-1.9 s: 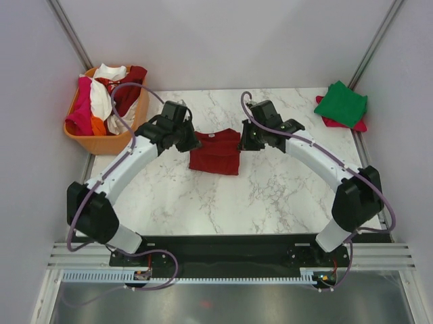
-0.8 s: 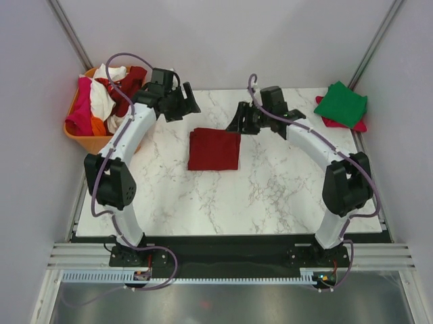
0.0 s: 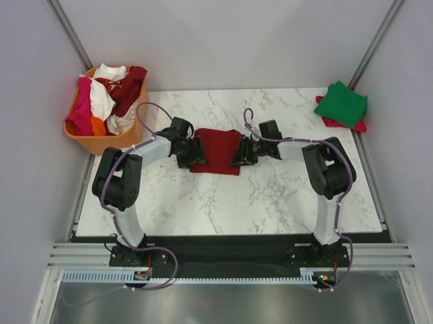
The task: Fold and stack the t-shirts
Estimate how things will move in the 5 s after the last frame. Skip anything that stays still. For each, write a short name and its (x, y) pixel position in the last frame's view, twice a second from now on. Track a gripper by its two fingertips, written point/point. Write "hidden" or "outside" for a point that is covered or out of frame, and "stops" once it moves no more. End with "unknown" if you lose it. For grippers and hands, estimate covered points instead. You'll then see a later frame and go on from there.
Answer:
dark red t-shirt: (216, 152) (224, 153) (224, 153) (225, 153) (228, 150) (229, 150) (229, 150) (256, 131) (285, 111) (301, 98) (322, 89)
robot's left gripper: (193, 167)/(206, 163) (183, 163)/(197, 159) (201, 123)/(214, 119) (206, 136)/(218, 133) (189, 128)/(205, 122) (176, 121)/(195, 117) (171, 132)/(191, 129) (171, 135)/(191, 132) (174, 137)/(193, 134) (178, 138)/(196, 134) (179, 139)/(197, 135)
robot's right gripper: (231, 165)/(234, 166) (255, 165)/(266, 166) (237, 131)/(241, 131) (238, 140)/(245, 142) (249, 138)/(265, 142) (248, 156)/(262, 160) (245, 152)/(249, 153) (258, 141)/(258, 141) (300, 108)/(300, 108) (314, 97)/(314, 97) (337, 87)/(337, 87)

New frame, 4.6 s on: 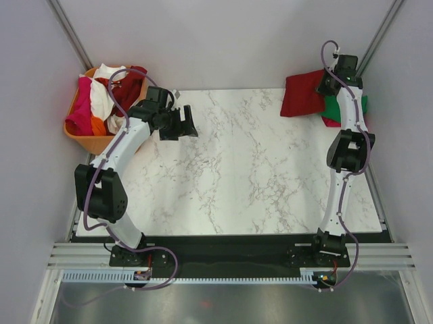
dark red t-shirt: (304, 95) (326, 91) (335, 98) (334, 104) (334, 104) (334, 104) (334, 104) (334, 104) (337, 103) (342, 101) (343, 103)
robot's right gripper: (318, 91)/(318, 91) (352, 93)/(352, 93) (353, 103)/(353, 103) (347, 113)/(355, 121) (351, 104)/(365, 118) (352, 107)/(366, 120) (333, 115)/(345, 126) (334, 120)/(344, 127) (342, 124)/(342, 124) (373, 106)/(373, 106) (367, 126)/(374, 131)

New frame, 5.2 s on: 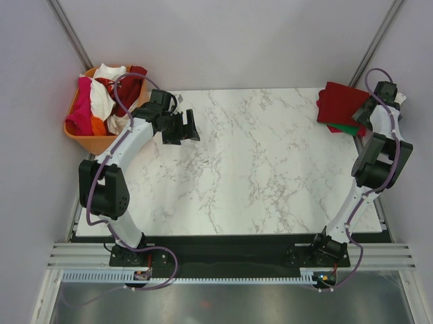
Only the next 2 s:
robot's left gripper: (181, 143)/(199, 139) (181, 143)/(199, 139) (181, 143)/(199, 139) (182, 143)/(200, 139) (159, 127)/(181, 124)
robot's right gripper: (362, 124)/(379, 136) (366, 94)/(367, 94) (350, 118)/(350, 118) (346, 95)/(360, 106) (289, 87)/(307, 92)

